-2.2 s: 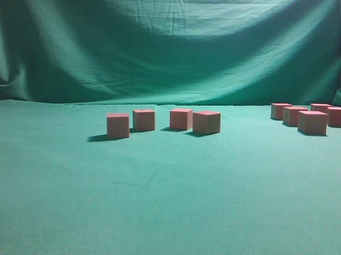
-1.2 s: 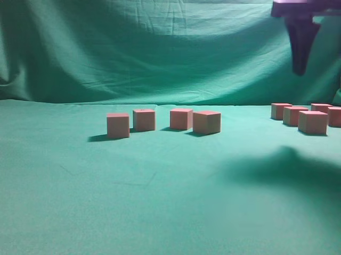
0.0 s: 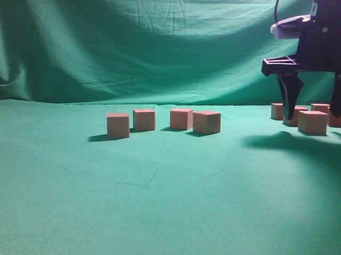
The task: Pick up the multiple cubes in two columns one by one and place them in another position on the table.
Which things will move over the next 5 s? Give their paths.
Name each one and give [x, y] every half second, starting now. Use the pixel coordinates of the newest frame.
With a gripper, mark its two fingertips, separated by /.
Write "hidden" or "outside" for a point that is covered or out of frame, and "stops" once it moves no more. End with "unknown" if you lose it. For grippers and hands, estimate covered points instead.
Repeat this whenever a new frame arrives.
pink cube: [312, 123] [312, 123] [314, 109] [285, 68] [228, 54] [185, 88] [143, 121] [138, 127] [136, 130] stops
black robot gripper: [289, 118]/[336, 116] [291, 126]/[332, 124] [297, 117]/[329, 114] [270, 78]/[295, 74] [212, 67]/[237, 60] [170, 100]/[195, 93] [128, 134]/[154, 126] [115, 139]/[156, 131] [105, 142]/[163, 132] [95, 91]/[159, 87] outside

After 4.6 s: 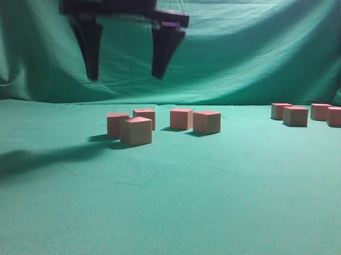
pink cube: hidden hidden hidden hidden hidden hidden [313, 49] [276, 54] [228, 82] [179, 109] [166, 123]
black robot gripper: [93, 80]/[158, 78] outside [336, 51]/[340, 49] outside [339, 115]/[340, 114] [336, 120]/[340, 118] [314, 76]/[333, 74] [268, 60]/[292, 57] [222, 89]/[243, 84] [175, 118]/[194, 111] [162, 133]/[183, 125]

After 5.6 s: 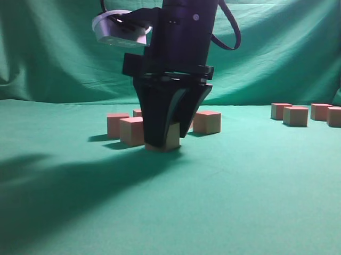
pink cube: [295, 116] [295, 116] [295, 116] [295, 116] [295, 116] [295, 116] [295, 116] [297, 104] hidden hidden hidden
black robot gripper: [156, 147]/[181, 137] [153, 101]/[195, 92] [157, 30]/[206, 28] [236, 33]/[282, 33] [272, 62]/[318, 61] [269, 101]/[312, 99] [274, 124]/[312, 121] [285, 112]/[307, 108] outside outside outside

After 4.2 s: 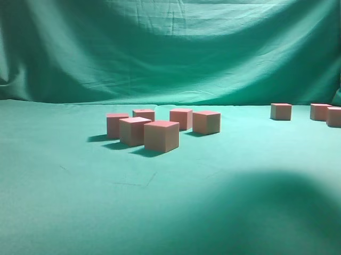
pink cube: hidden hidden hidden [199, 121] [199, 129] [199, 137] [200, 143] stops
black robot gripper: outside outside outside [177, 133]/[211, 127] [179, 142]/[212, 135] [181, 151]/[212, 143] [184, 136]/[217, 128] [189, 86]/[228, 76] [194, 36]/[240, 25] outside outside

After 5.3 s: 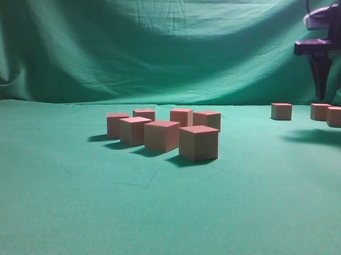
pink cube: [338, 117] [338, 117] [338, 117] [339, 75] hidden hidden [251, 26] [212, 82] [201, 142] [201, 151] [202, 154]
black robot gripper: [321, 99]/[340, 98] [319, 112]/[340, 110] [320, 122]/[340, 121] [328, 83]/[340, 81] outside outside [231, 40]/[269, 33] [193, 104]/[229, 92] [187, 164]/[214, 147] [184, 170]/[220, 148] [182, 172]/[227, 144]

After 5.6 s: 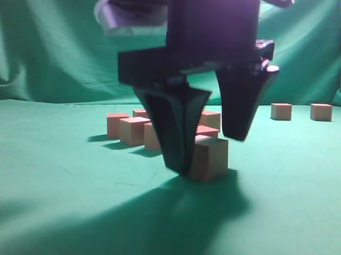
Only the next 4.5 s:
pink cube: [281, 112] [281, 112] [281, 112] [281, 112] [281, 112] [281, 112] [282, 71] hidden hidden hidden
black robot gripper: [180, 174]/[235, 140] [231, 93]/[283, 70] [279, 41]/[331, 33] [263, 68]/[304, 68] [260, 100]/[298, 98] [268, 114]/[292, 113] [271, 77]/[291, 75] outside outside outside

